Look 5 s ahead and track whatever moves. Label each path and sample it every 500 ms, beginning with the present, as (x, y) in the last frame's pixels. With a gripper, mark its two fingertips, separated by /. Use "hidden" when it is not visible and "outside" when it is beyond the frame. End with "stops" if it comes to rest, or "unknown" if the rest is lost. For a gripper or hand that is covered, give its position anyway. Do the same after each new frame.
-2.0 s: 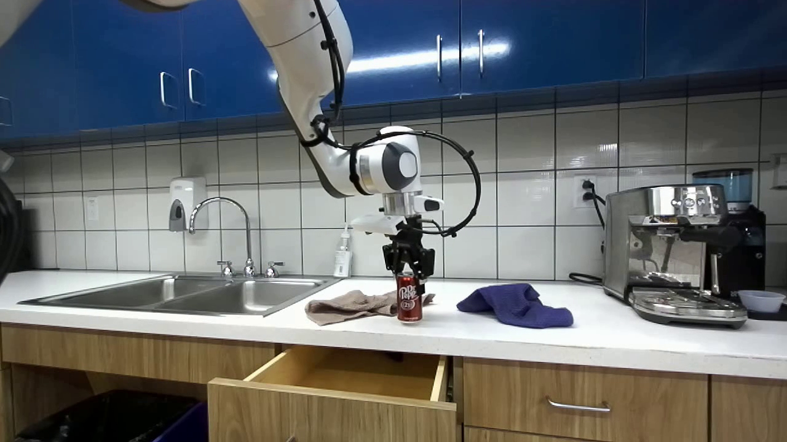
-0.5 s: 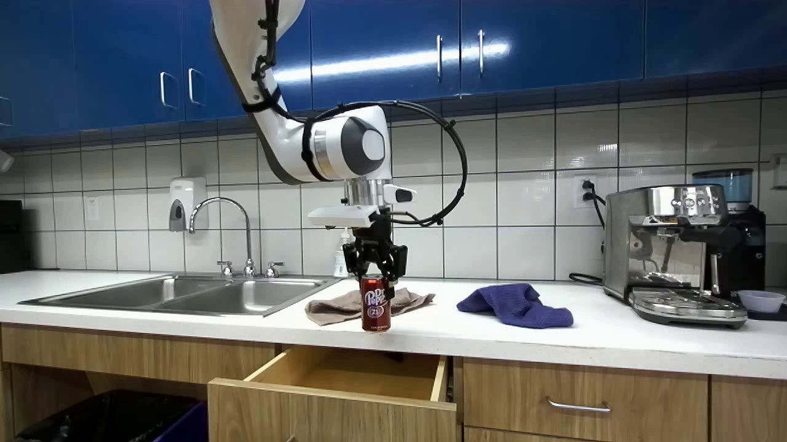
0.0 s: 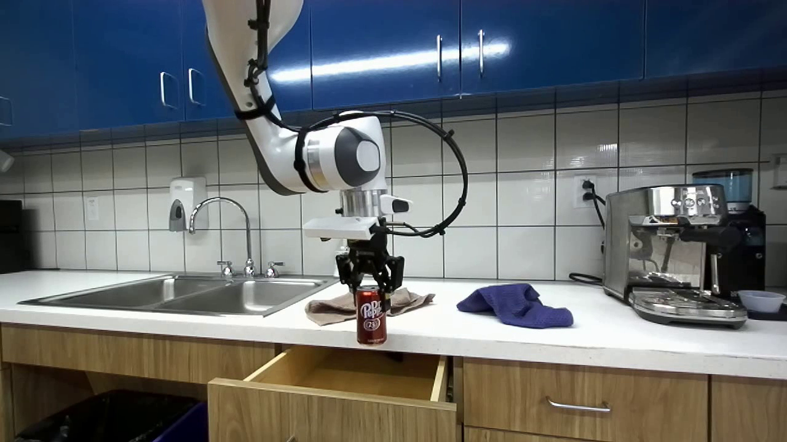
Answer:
red Dr Pepper can: (371, 316) (372, 328) (371, 342) (367, 355) (364, 369) (361, 379) (361, 386) (361, 392) stops
gripper: (386, 310)/(360, 307) (387, 321)/(360, 318) (389, 333)/(362, 330) (381, 347)/(355, 344) (378, 364)/(351, 360) (375, 374)/(348, 370) (375, 380)/(348, 377) (376, 389)/(348, 385) stops

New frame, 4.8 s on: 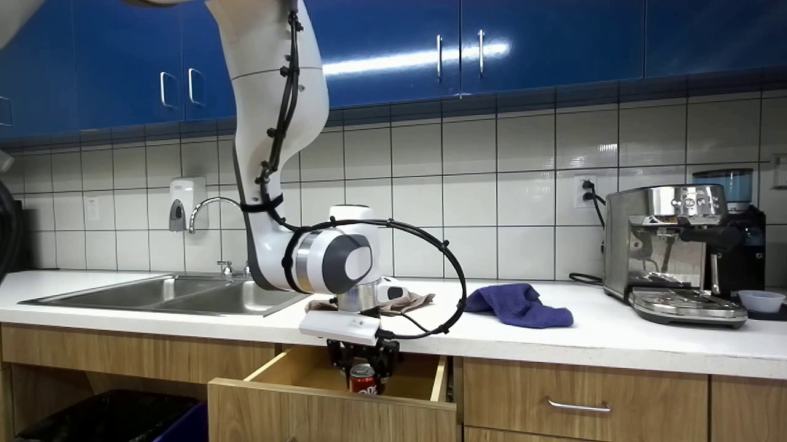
gripper: (379, 392)/(352, 388) (385, 390)/(347, 384) (388, 388)/(347, 381) (385, 380)/(345, 373) (383, 371)/(342, 364) (382, 359)/(340, 352) (380, 350)/(338, 340) (385, 354)/(345, 339) (383, 354)/(344, 338) (383, 355)/(344, 338) (372, 364)/(335, 345)

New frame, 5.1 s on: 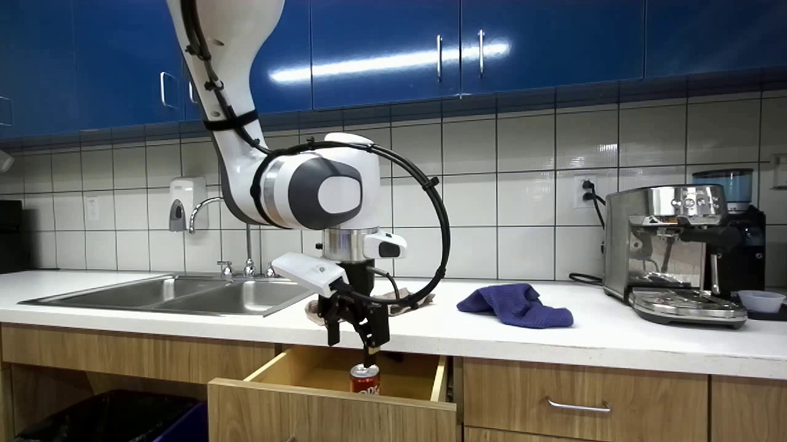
gripper: (370, 364)/(334, 346) (355, 376)/(324, 355) (343, 381)/(310, 361) (331, 398)/(289, 383) (325, 409)/(278, 398) (332, 412)/(283, 403) stops

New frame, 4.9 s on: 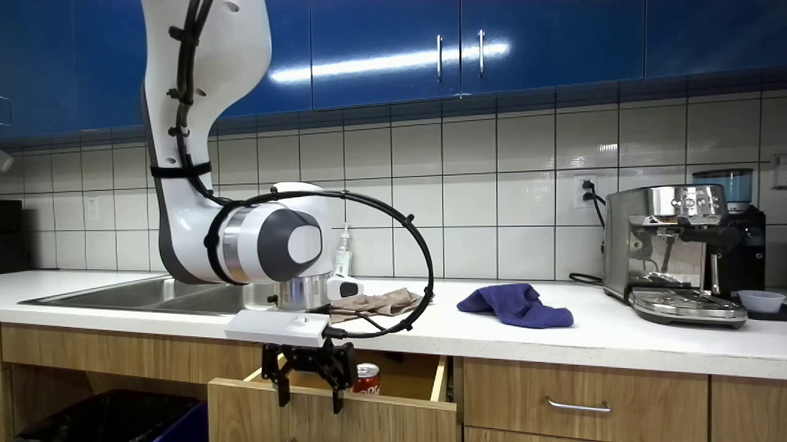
red Dr Pepper can: (365, 395) (365, 395) (366, 394) (367, 391) (369, 389) (371, 386) (372, 383) (374, 382) stops
wooden drawer with metal handle: (339, 404) (339, 404) (341, 403) (342, 402) (345, 401) (347, 400) (349, 398) (351, 397) stops
gripper: (336, 409)/(285, 405) (338, 407)/(287, 404) (339, 406)/(288, 403) (343, 403)/(293, 400) (347, 401)/(299, 398) (352, 399)/(304, 397) (356, 398)/(309, 396) (359, 395)/(313, 393) (361, 393)/(316, 391) stops

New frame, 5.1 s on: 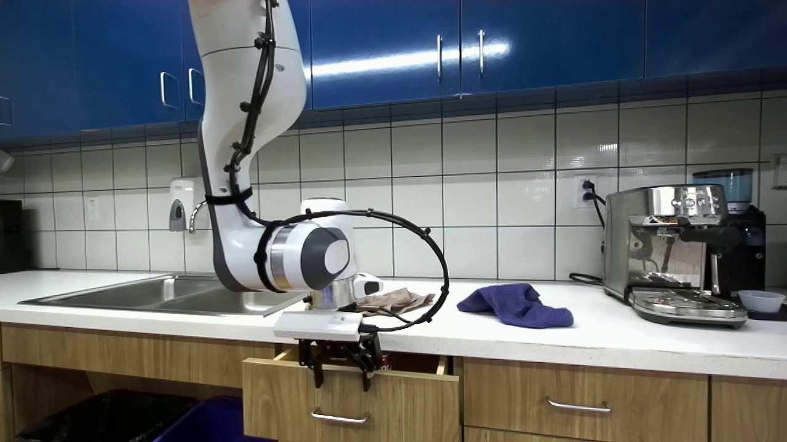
gripper: (365, 387)/(320, 386) (370, 385)/(326, 385) (373, 383)/(329, 383) (375, 381)/(331, 381) (377, 379)/(334, 379) (380, 376)/(338, 376) (380, 375)/(338, 376) (378, 365)/(335, 368) (368, 357)/(323, 360) (355, 349)/(307, 353) (341, 342)/(293, 343)

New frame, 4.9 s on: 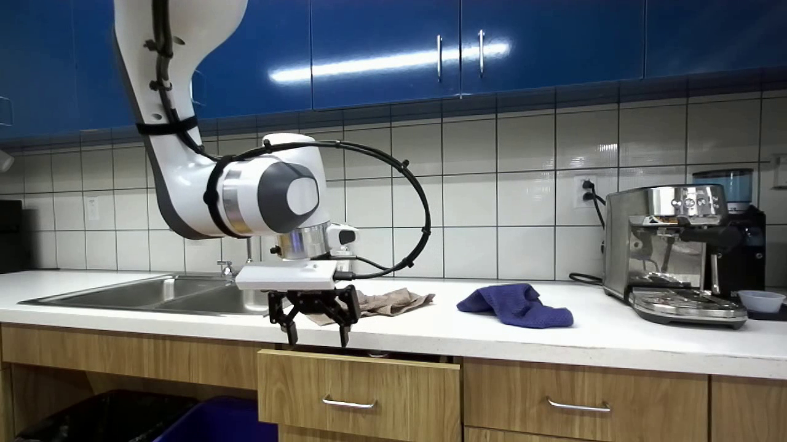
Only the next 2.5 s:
gripper: (343, 343)/(295, 344) (329, 335)/(280, 334) (324, 334)/(275, 330) stops

